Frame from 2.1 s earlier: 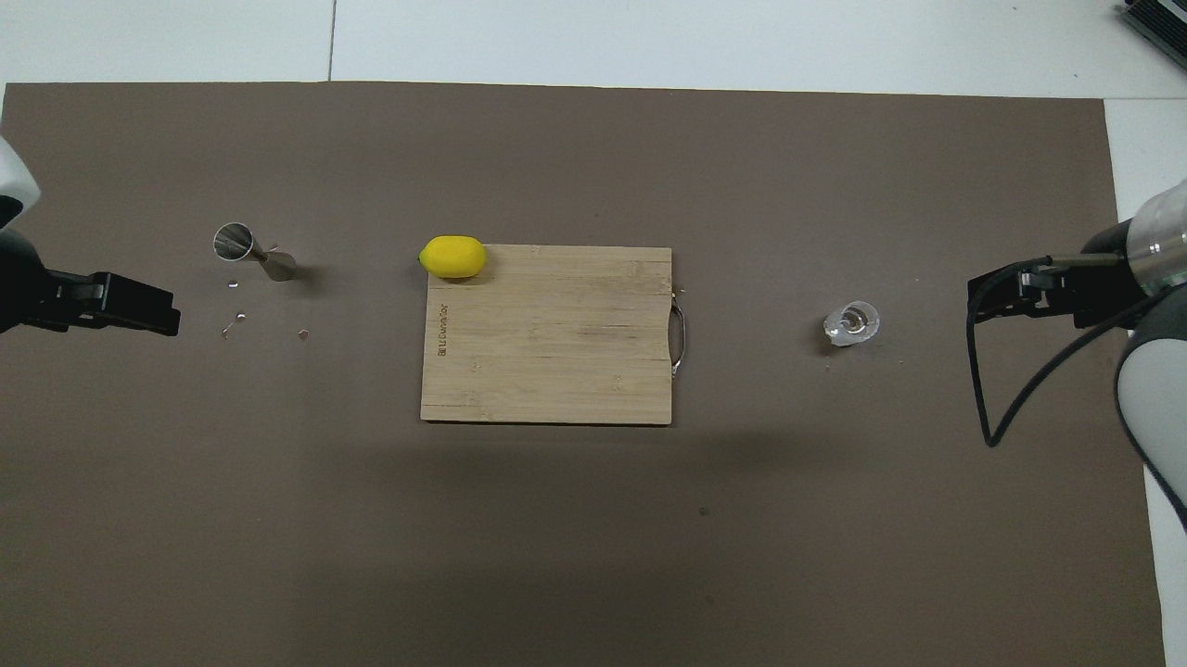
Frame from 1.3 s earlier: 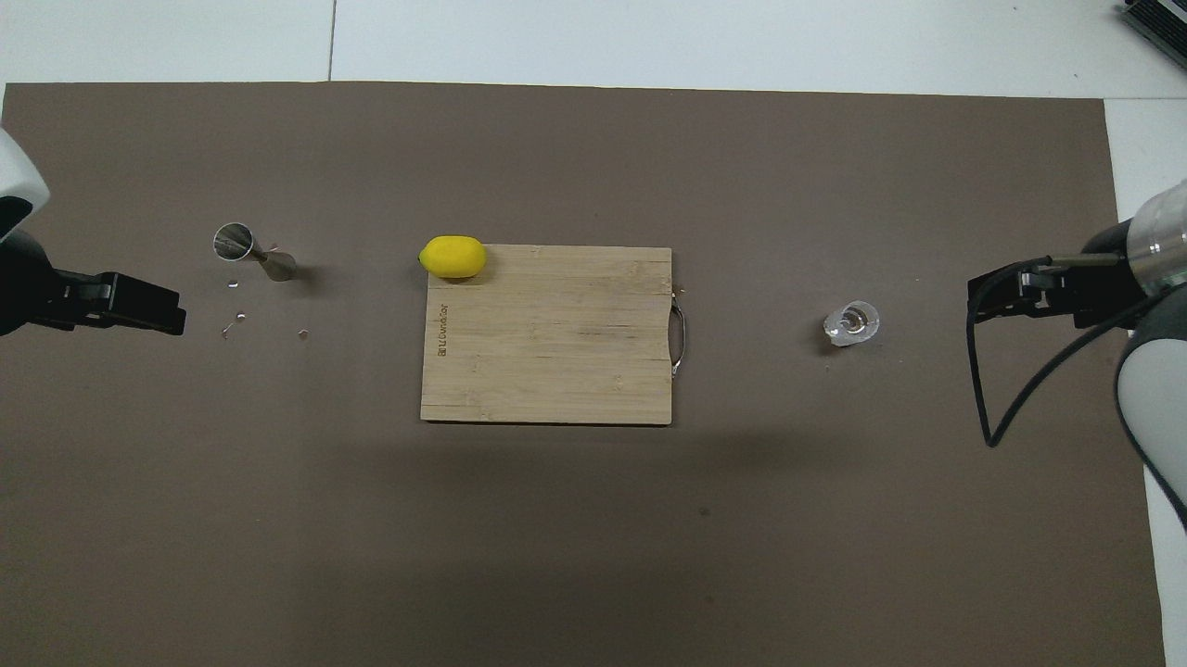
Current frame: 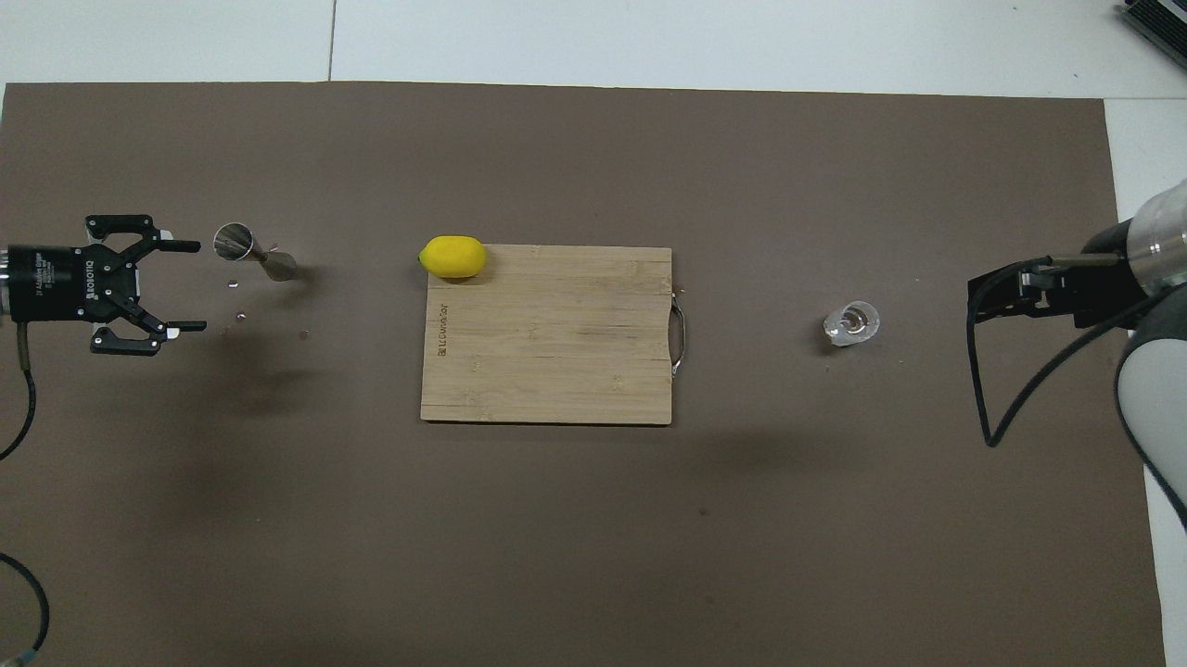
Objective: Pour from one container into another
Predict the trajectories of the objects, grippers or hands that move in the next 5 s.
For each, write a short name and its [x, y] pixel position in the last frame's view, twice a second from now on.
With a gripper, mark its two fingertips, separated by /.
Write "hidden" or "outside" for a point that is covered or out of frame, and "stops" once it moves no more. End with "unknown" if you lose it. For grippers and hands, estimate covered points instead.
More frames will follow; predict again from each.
metal jigger: [256, 254] [256, 254] [256, 254] [256, 254] [256, 254] [256, 254] [256, 254] [267, 247] [333, 227] [474, 239] [600, 267]
robot's left gripper: [195, 248]/[203, 320] [187, 235]/[216, 293] [202, 224]/[237, 276] [209, 226]/[242, 273] [218, 228]/[247, 268] [225, 232]/[245, 260] [226, 233]/[245, 259] [232, 230]/[251, 256] [310, 205]/[325, 237] [465, 197]/[481, 233] [597, 258]/[618, 292]
robot's right gripper: [1071, 317]/[972, 313] [1071, 317]/[972, 313] [1071, 317]/[972, 313] [1071, 317]/[972, 313] [1071, 317]/[972, 313] [1071, 317]/[972, 313] [1071, 317]/[972, 313] [1071, 317]/[972, 313] [1072, 320]/[973, 306] [1058, 334]/[972, 282] [1009, 322]/[961, 248]

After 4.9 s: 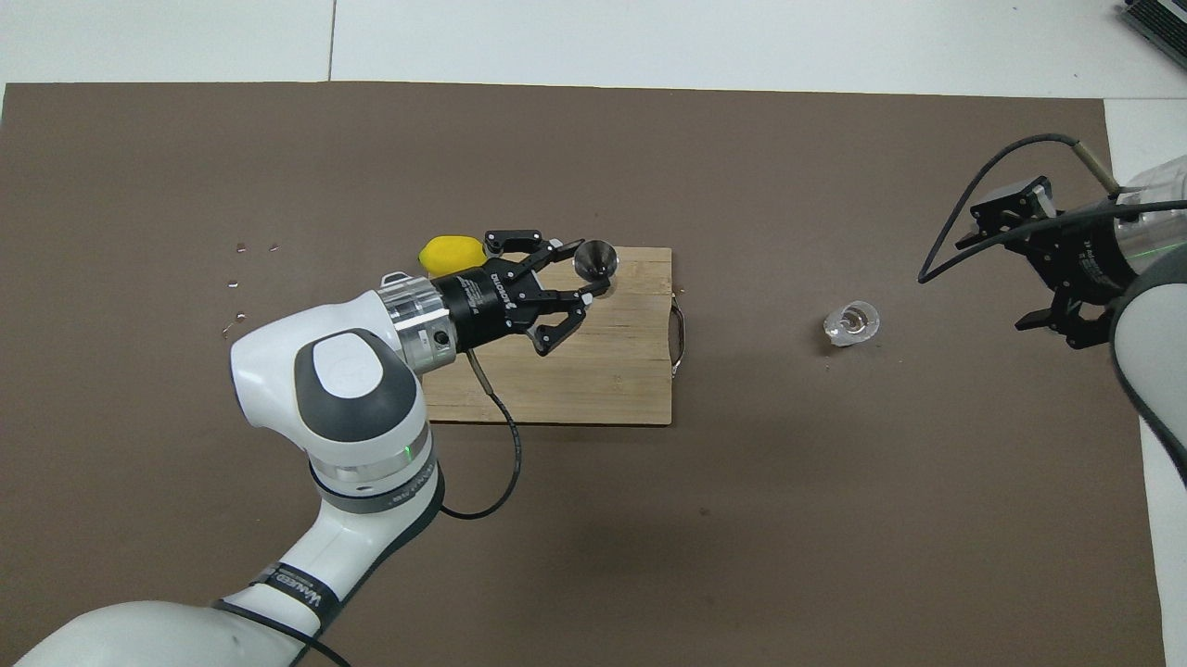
metal jigger: [595, 265] [614, 275] stops
clear shot glass: [851, 324] [851, 324] [851, 324] [851, 324] [851, 324] [851, 324] [853, 324] [854, 324] [821, 306] [771, 279] [721, 251]
robot's left gripper: [581, 243]/[600, 278] [602, 261]/[623, 291] [609, 253]/[631, 283] [599, 246]/[628, 287] [568, 214]/[604, 281] [443, 204]/[455, 286] [292, 207]/[281, 289] [248, 236]/[193, 296] [204, 289]/[120, 306] [170, 331]/[70, 340] [163, 320]/[60, 328]
robot's right gripper: [1019, 319]/[962, 247] [953, 333]/[924, 261] [917, 333]/[900, 266] [903, 339]/[893, 274] [885, 352]/[875, 290] [863, 365]/[853, 304] [857, 365]/[846, 307] [852, 348]/[846, 315] [829, 314]/[826, 279] [769, 283]/[772, 247] [719, 274]/[724, 237]

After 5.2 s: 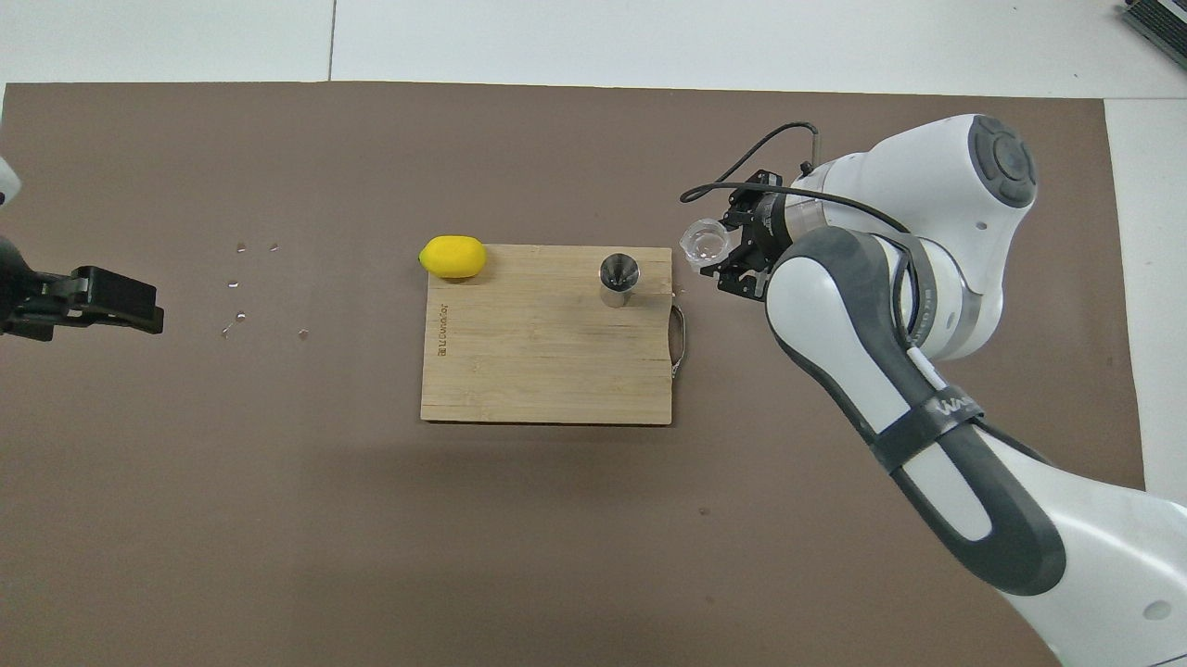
clear shot glass: [705, 243] [681, 241] [661, 244] [660, 244] [655, 243] [648, 244] hidden hidden hidden [638, 243] [680, 239]
robot's right gripper: [708, 270]/[713, 234] [679, 263]/[682, 225] [676, 267]/[676, 229] [681, 263]/[676, 224] [678, 258]/[670, 220] [674, 256]/[664, 218] [667, 258]/[655, 220] [666, 260]/[652, 223] [668, 261]/[655, 224] [661, 260]/[652, 221] [687, 251]/[686, 211]

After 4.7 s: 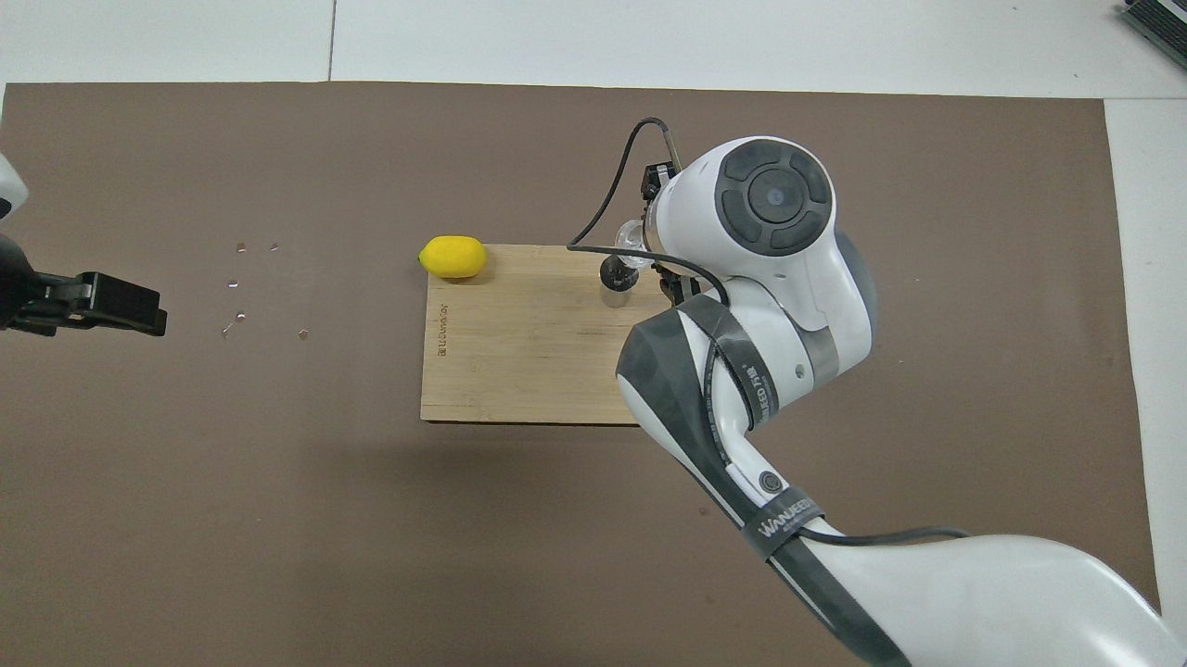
clear shot glass: [638, 243] [704, 237] [767, 258] [816, 288] [848, 308] [855, 320] stops
robot's right gripper: [665, 257]/[660, 217] [704, 252]/[704, 213] [779, 286]/[777, 250] [830, 317]/[826, 283] [856, 330]/[851, 297] [857, 339]/[851, 297] [879, 352]/[865, 291] [928, 359]/[891, 306] [949, 327]/[886, 297] [932, 308]/[859, 286] [1058, 294]/[968, 270]

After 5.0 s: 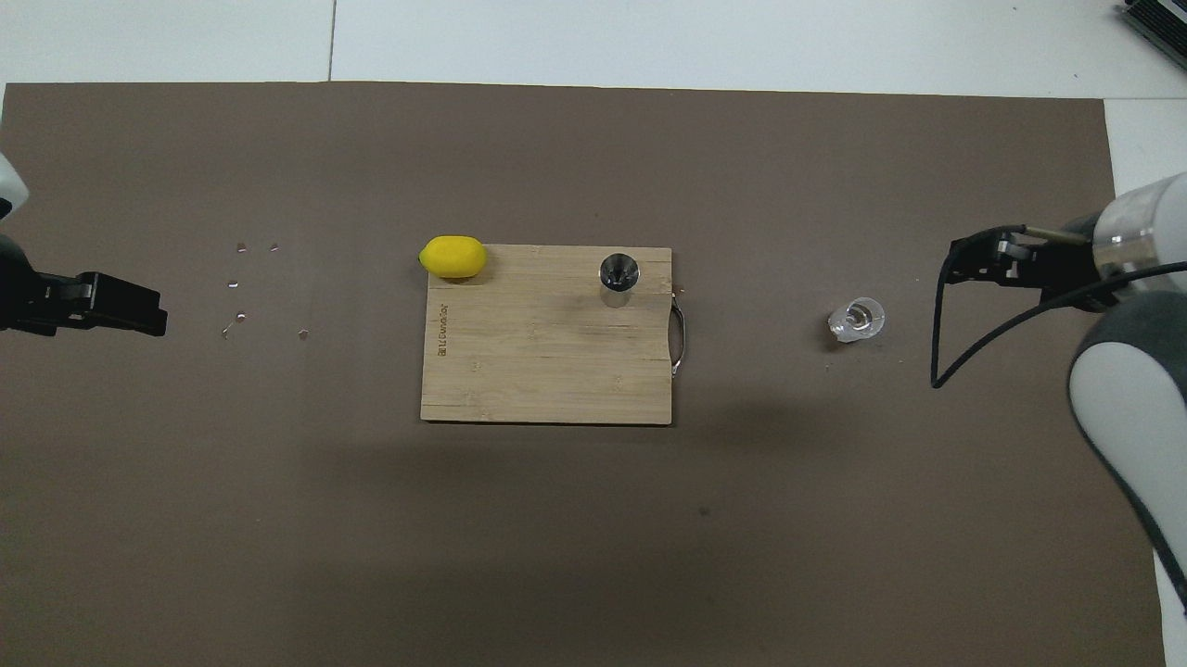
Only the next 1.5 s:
robot's right gripper: [1064, 292]/[974, 269] [1149, 297]/[1050, 269] [1090, 315]/[991, 301] [1087, 321]/[989, 309]

